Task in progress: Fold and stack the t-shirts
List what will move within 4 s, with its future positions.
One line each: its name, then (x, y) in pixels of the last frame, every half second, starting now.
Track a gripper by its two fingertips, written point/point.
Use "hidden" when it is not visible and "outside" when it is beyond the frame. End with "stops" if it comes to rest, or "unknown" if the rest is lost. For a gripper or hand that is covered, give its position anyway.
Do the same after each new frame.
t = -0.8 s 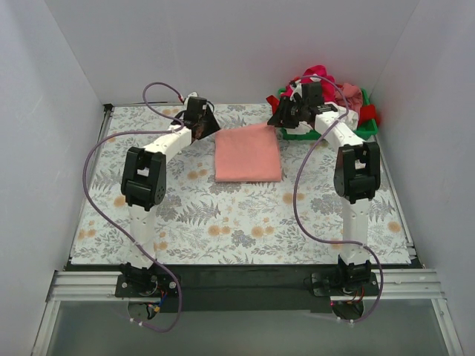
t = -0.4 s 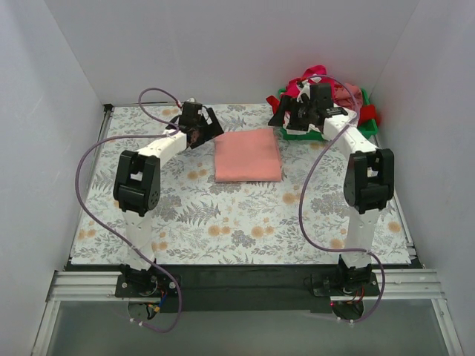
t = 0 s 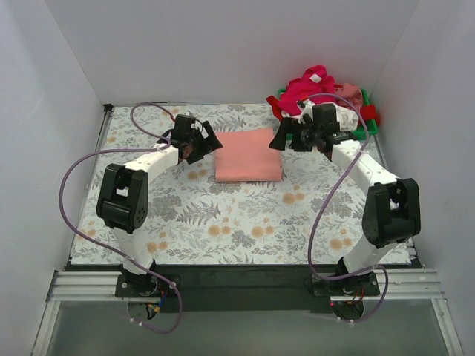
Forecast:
folded salmon-pink t-shirt: (248, 155) (248, 155) (250, 155) (227, 172) (192, 172) (162, 140) (150, 129) stops
robot's left gripper: (203, 157)/(222, 146) (210, 165)/(223, 158) (223, 162)/(224, 162) (196, 184)/(197, 183) (163, 169)/(165, 169) (133, 139)/(134, 139) (120, 132)/(121, 132) (102, 132)/(122, 128) (133, 89)/(158, 79)
robot's right gripper: (270, 145)/(289, 146) (281, 173)/(300, 174) (286, 180)/(306, 179) (290, 186)/(312, 185) (291, 190)/(313, 188) (296, 190)/(318, 189) (298, 189)/(321, 189) (299, 190)/(322, 190) (301, 185)/(324, 187)

